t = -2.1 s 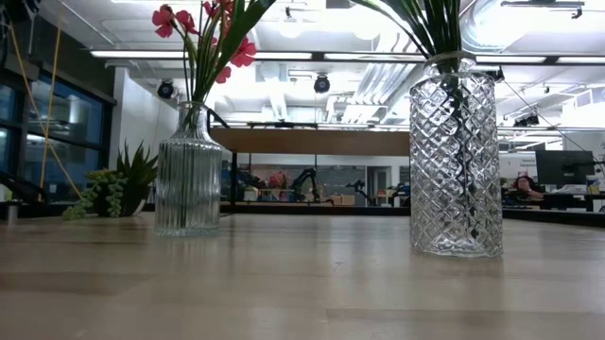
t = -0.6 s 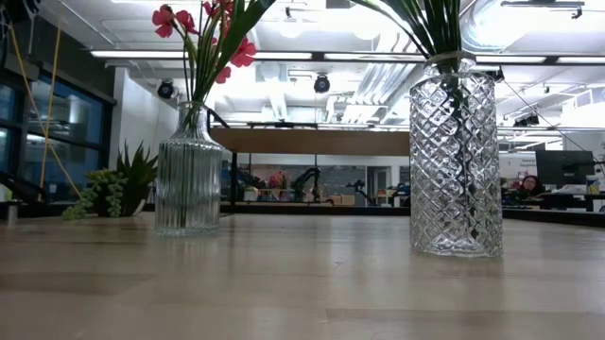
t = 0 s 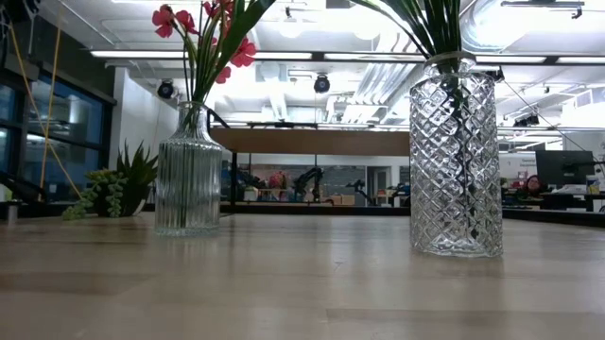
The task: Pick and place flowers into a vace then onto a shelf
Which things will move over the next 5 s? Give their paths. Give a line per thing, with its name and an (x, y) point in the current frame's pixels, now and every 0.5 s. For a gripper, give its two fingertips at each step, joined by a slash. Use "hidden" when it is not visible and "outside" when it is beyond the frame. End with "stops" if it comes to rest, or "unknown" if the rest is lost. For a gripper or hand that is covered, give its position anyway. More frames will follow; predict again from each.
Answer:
robot's right gripper: outside (536, 44)/(529, 63) (539, 44)/(531, 69) (490, 50)/(490, 74) (512, 35)/(506, 67) outside/(591, 66) outside/(579, 60) (534, 4)/(510, 58) (529, 81)/(509, 143) (524, 55)/(505, 132) (526, 95)/(499, 145)

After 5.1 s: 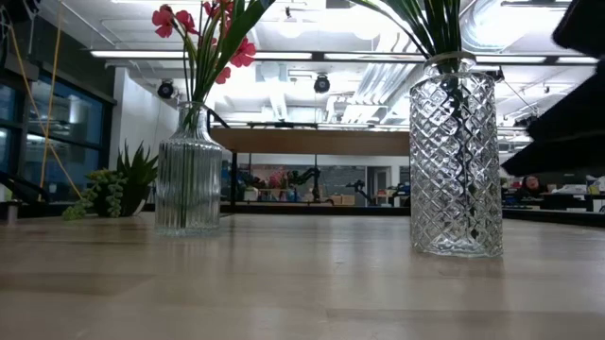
diamond-patterned glass vase with flowers: (456, 156) (442, 157) (437, 157) (427, 159) (420, 160) (417, 160) (415, 159) (414, 152) (423, 123) (458, 71) (493, 108)
robot's right gripper: (510, 110)/(491, 152) (471, 131)/(464, 166) (455, 116)/(446, 152) (427, 121)/(421, 154) (412, 119)/(410, 152) (387, 142)/(389, 176) (380, 142)/(384, 171) (379, 138)/(384, 165) (387, 117)/(392, 141) (425, 64)/(425, 90) (466, 98)/(462, 117)

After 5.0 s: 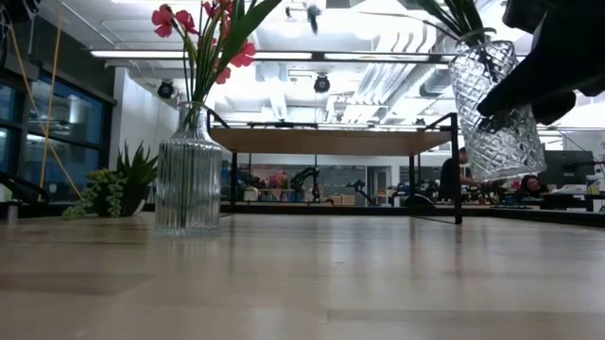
diamond-patterned glass vase with flowers: (493, 108) (485, 79) (450, 6) hidden (389, 4) (388, 20) (387, 41) (392, 46) (402, 41) (402, 38) (401, 60)
robot's right gripper: (466, 98)/(462, 117) (455, 75)/(456, 97) outside outside outside/(384, 6) (363, 48)/(376, 55) (362, 57)/(376, 62) (379, 50)/(393, 55) (383, 46)/(397, 52) (383, 46)/(397, 51) (378, 69)/(393, 77)

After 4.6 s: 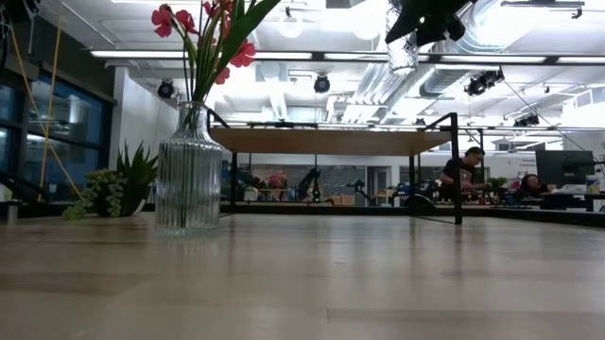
diamond-patterned glass vase with flowers: (402, 38) (401, 66) (400, 82) (399, 84) (395, 94) (390, 96) (388, 98) stops
robot's right gripper: (382, 44)/(396, 50) (380, 75)/(395, 84) (381, 84)/(396, 92) (381, 84)/(396, 93) (374, 96)/(388, 104) (371, 100)/(386, 107) (371, 101)/(386, 109) (362, 109)/(378, 117) (363, 112)/(379, 121) (365, 118)/(381, 125) (365, 119)/(381, 127)

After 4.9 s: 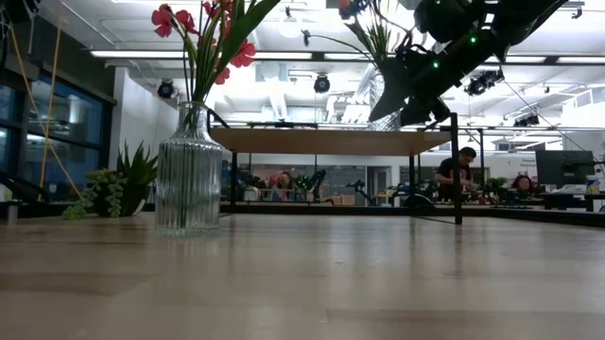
robot's right gripper: (366, 119)/(382, 127) (363, 117)/(378, 126) (365, 119)/(381, 127) (364, 119)/(383, 129) (363, 118)/(382, 129) (372, 102)/(390, 111) (403, 75)/(419, 87) (434, 5)/(446, 34) outside outside outside

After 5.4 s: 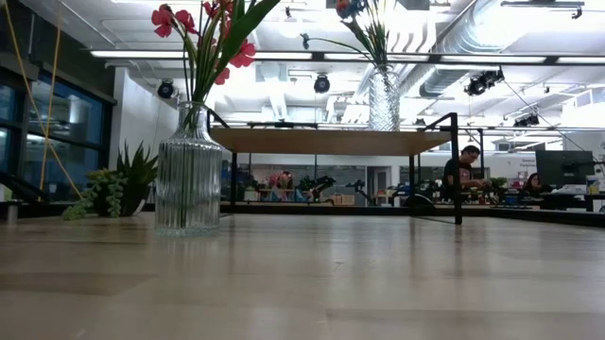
ribbed glass vase with red flowers: (190, 168) (190, 168) (190, 168) (190, 168) (190, 168) (190, 168) (190, 168) (190, 168) (190, 168) (195, 168) (202, 168)
robot's left gripper: (10, 24)/outside (28, 121)/(23, 103) (23, 143)/(16, 130) (0, 155)/outside (13, 162)/(16, 144) (60, 197)/(85, 184) (58, 214)/(93, 204) (98, 195)/(138, 170) (137, 172)/(174, 143) (159, 162)/(197, 139) (186, 166)/(225, 150)

